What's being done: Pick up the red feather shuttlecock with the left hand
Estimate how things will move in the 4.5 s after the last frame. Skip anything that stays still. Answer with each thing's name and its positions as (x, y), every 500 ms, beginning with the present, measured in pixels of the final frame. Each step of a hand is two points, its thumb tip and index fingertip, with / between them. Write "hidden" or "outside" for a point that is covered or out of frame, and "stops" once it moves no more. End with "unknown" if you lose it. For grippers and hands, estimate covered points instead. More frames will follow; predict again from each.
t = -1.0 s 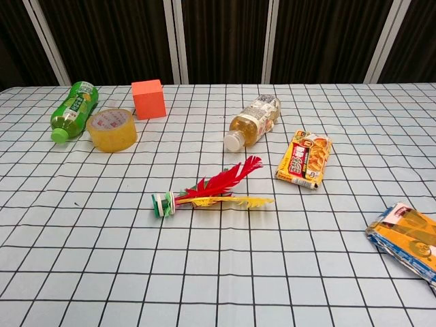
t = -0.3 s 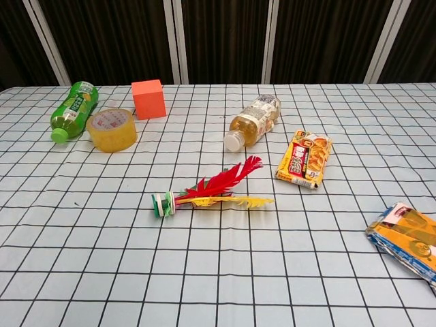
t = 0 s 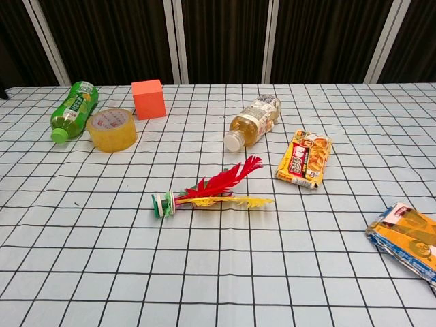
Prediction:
red and yellow feather shuttlecock: (209, 191) (209, 191) (209, 191) (209, 191) (209, 193) (208, 191) (196, 161) (141, 144) (119, 161) (109, 178)
left robot hand: (0, 136)/(7, 99) (141, 157)/(149, 123) (185, 181)/(185, 159) (202, 186)/(201, 172) (206, 195)/(206, 184) (203, 189)/(204, 185) (191, 166)/(191, 157) (137, 154)/(137, 130) (113, 176)/(113, 142) (104, 196)/(112, 155)

